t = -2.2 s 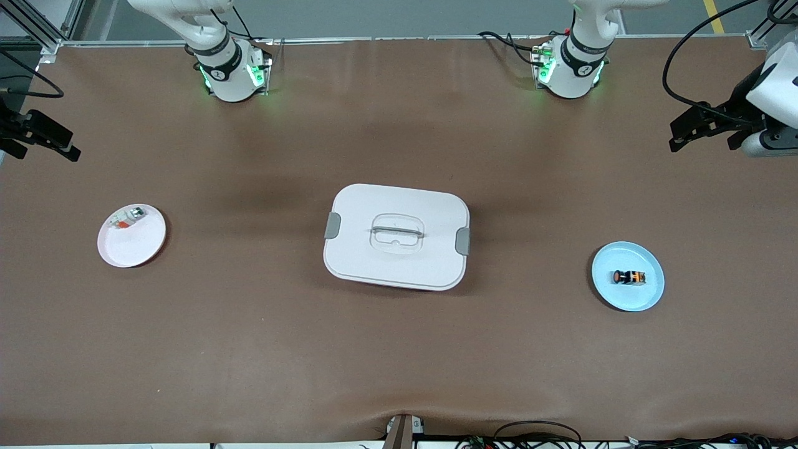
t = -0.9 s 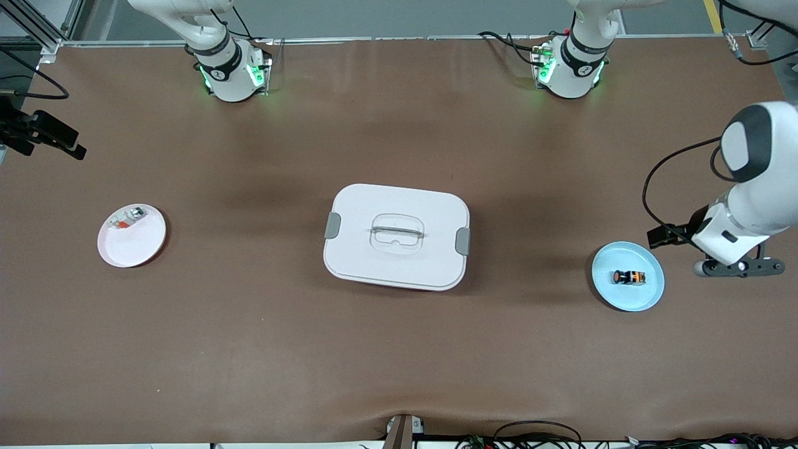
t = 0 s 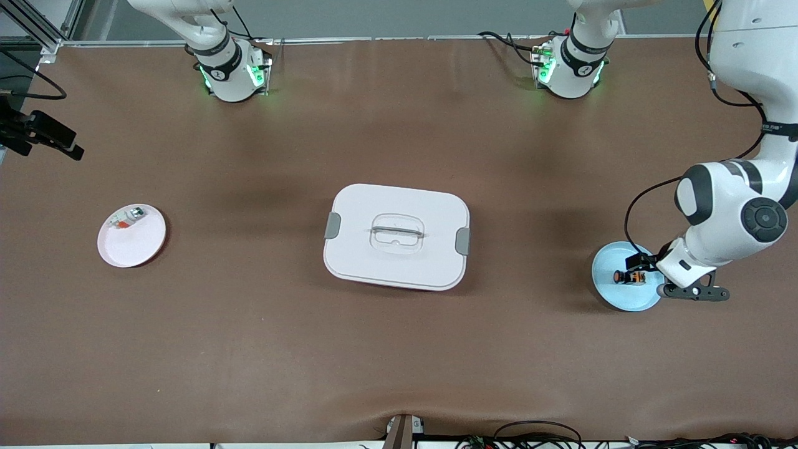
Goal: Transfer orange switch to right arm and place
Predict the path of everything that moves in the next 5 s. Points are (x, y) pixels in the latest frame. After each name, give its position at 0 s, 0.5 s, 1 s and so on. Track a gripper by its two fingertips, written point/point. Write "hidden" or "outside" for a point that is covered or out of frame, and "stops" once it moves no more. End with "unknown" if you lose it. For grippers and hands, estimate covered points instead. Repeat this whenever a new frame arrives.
orange and black switch: (630, 277) (630, 277) (630, 277) (630, 277) (631, 277) (635, 268) (607, 257) (546, 237) (468, 210) (401, 184) (360, 171)
robot's left gripper: (632, 271)/(669, 273) (624, 274)/(659, 278) (619, 276)/(654, 279) (619, 277)/(644, 279) (619, 281)/(645, 284) (625, 272)/(652, 273) (601, 260)/(628, 255) (537, 244)/(560, 227) (454, 219)/(472, 194) (392, 200)/(403, 169) (343, 186)/(354, 156)
robot's right gripper: (31, 151)/(80, 155) (29, 152)/(78, 156) (25, 152)/(74, 156) (25, 152)/(74, 156) (24, 152)/(74, 156) (23, 151)/(72, 156) (2, 147)/(52, 154) (21, 140)/(68, 144) (100, 142)/(138, 137) (163, 161)/(189, 154) (236, 152)/(263, 144)

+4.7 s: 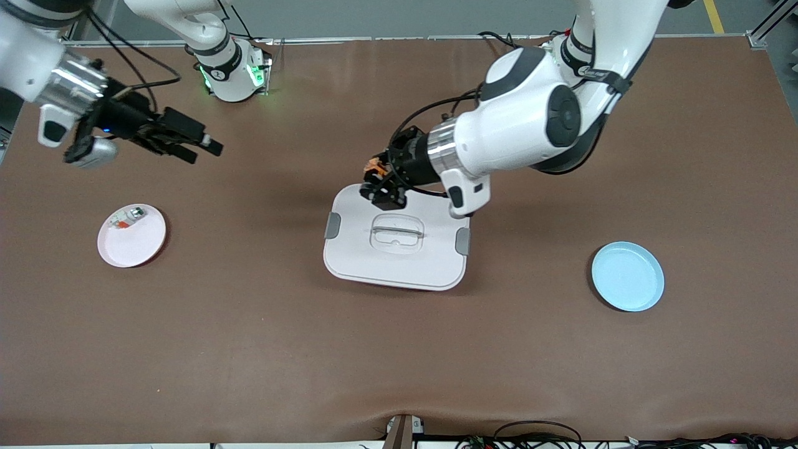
orange and black switch: (374, 173) (346, 168) (342, 168) (340, 168) (339, 168) (337, 168) (337, 171) (325, 180) (258, 199) (193, 205) (144, 211)
robot's left gripper: (363, 193)/(373, 162) (336, 188)/(347, 158) (334, 189)/(344, 159) (332, 188)/(342, 158) (331, 187)/(341, 157) (327, 183)/(338, 154) (328, 187)/(340, 155) (381, 237)/(394, 197) (458, 271)/(478, 237) (570, 275)/(601, 248) (648, 244)/(691, 226)
robot's right gripper: (199, 159)/(223, 152) (259, 148)/(287, 139) (295, 159)/(321, 154) (322, 167)/(348, 165) (323, 168)/(349, 166) (339, 168)/(351, 167) (340, 169)/(352, 167) (330, 176)/(343, 171) (258, 196)/(272, 187) (181, 212)/(194, 198) (132, 218)/(143, 203)

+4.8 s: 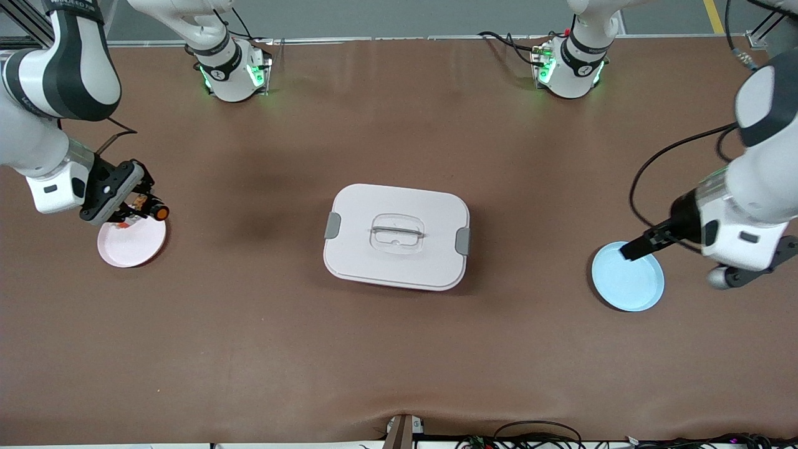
orange and black switch: (151, 208) (131, 215) (135, 227) (135, 231) stops
robot's left gripper: (625, 253)/(664, 232) (676, 214)/(727, 200) (688, 160)/(746, 155) (669, 151)/(726, 148) (664, 152)/(720, 149) (659, 154)/(714, 152) (663, 154)/(718, 153) (672, 154)/(728, 153) stops
robot's right gripper: (144, 215)/(156, 201) (119, 224)/(128, 209) (126, 235)/(133, 221) (125, 243)/(130, 230) (129, 244)/(134, 231) (132, 243)/(137, 231) (128, 248)/(136, 227) (124, 253)/(137, 222) (129, 239)/(149, 208) (126, 220)/(153, 191) (115, 203)/(150, 181)

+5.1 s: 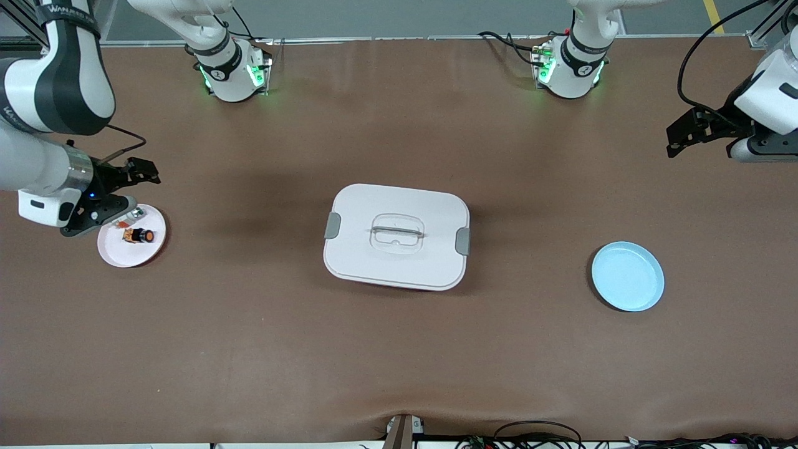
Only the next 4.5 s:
robot's right gripper: (118, 200)/(155, 180) (113, 189)/(156, 178) (75, 186)/(125, 180) (59, 181)/(110, 177) (55, 169)/(103, 168) (50, 167)/(100, 166) (41, 160)/(90, 163) (42, 155)/(89, 158) stops

